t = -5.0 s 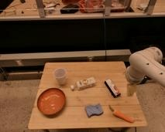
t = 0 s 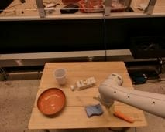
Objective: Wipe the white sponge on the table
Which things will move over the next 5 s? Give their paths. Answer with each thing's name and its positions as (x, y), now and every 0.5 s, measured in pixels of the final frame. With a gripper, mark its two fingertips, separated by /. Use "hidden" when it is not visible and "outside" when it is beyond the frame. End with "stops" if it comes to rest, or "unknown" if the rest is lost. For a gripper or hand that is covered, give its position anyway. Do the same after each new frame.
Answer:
robot's right gripper: (109, 115)/(94, 101) (107, 116)/(92, 103) (105, 116)/(90, 103) (104, 116)/(89, 103) (102, 115)/(88, 102) (101, 115)/(88, 102) (101, 115)/(88, 102) (100, 115)/(88, 102) (99, 115)/(87, 101) (98, 115)/(86, 101) (98, 115)/(86, 101)

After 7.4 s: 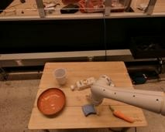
blue-grey sponge: (90, 110) (90, 110) (90, 109) (88, 108) (88, 108) (89, 109) (90, 109) (92, 108) (97, 107) (98, 105) (93, 104)
robot's right gripper: (96, 114)/(86, 99) (96, 114)/(86, 99) (95, 113)/(86, 100) (93, 115)/(82, 103) (92, 117)/(80, 104) (90, 115)/(81, 106) (91, 114)/(83, 106) (93, 114)/(85, 106) (102, 116)/(94, 106) (100, 111)/(92, 101) (95, 108)/(87, 99)

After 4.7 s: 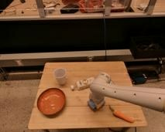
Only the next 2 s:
blue-grey sponge: (96, 104) (91, 104) (84, 105) (81, 110) (83, 115)
robot's right gripper: (97, 109)/(89, 99) (92, 109)/(83, 99) (86, 110)/(77, 102) (84, 114)/(74, 106) (86, 121)/(75, 113)

